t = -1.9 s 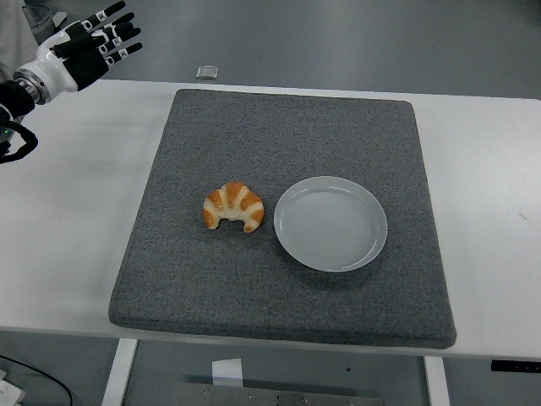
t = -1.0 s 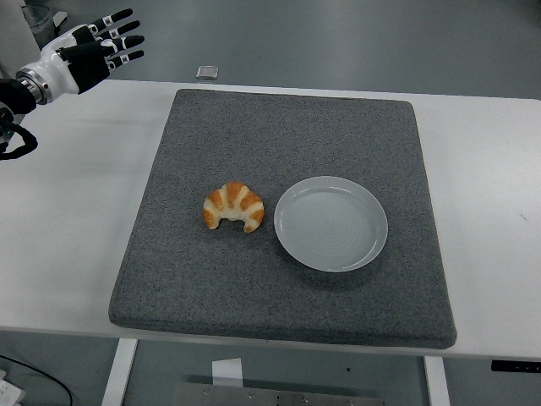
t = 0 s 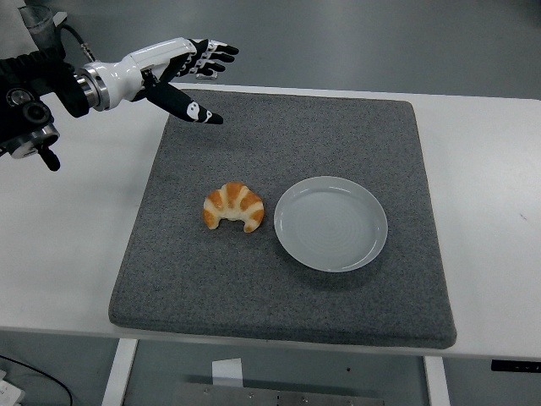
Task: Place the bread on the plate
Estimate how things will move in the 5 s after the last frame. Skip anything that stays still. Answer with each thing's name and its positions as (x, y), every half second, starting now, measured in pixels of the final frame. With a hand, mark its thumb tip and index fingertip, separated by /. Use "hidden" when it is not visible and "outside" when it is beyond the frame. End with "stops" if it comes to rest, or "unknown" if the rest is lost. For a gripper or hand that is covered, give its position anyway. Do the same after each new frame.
golden croissant: (233, 206) (233, 206) (233, 206) (233, 206) (233, 206) (233, 206) (233, 206) (233, 205) (227, 189) (229, 152) (241, 121)
black and white robot hand: (222, 120)/(238, 51) (222, 173)/(254, 107) (223, 198)/(261, 140) (232, 215)/(270, 160) (235, 221)/(271, 170) (236, 224)/(271, 175) (235, 225)/(270, 182) (239, 222)/(264, 196) (233, 204)/(257, 184) (234, 169)/(260, 148) (247, 139)/(274, 117)

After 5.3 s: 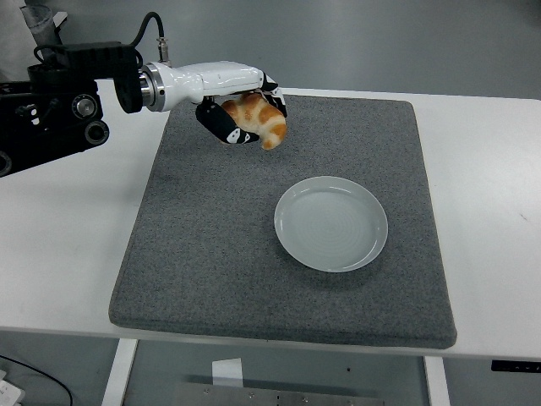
golden croissant: (252, 119) (291, 139) (314, 165) (323, 195) (325, 214) (324, 218) stops
black and white robot hand: (259, 137)/(286, 115) (296, 157)/(325, 137) (318, 182)/(347, 163) (326, 210)/(354, 193) (328, 228)/(355, 212) (326, 238)/(365, 208) (330, 240)/(382, 186) (332, 175)/(374, 106) (282, 71)/(291, 17) (187, 21)/(182, 1) (132, 9)/(117, 0)

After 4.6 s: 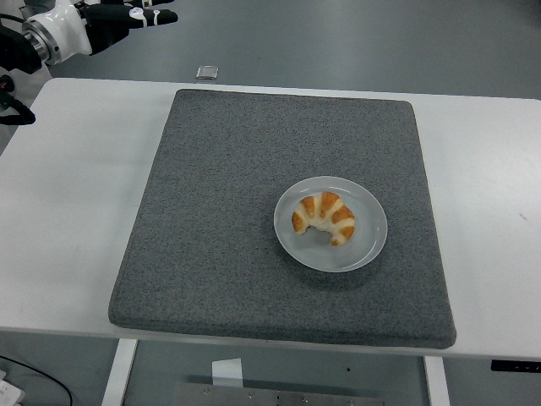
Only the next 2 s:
black and white robot hand: (177, 17)/(171, 0) (126, 8)/(111, 0) (141, 23)/(127, 4) (153, 27)/(140, 3) (156, 23)/(142, 1)

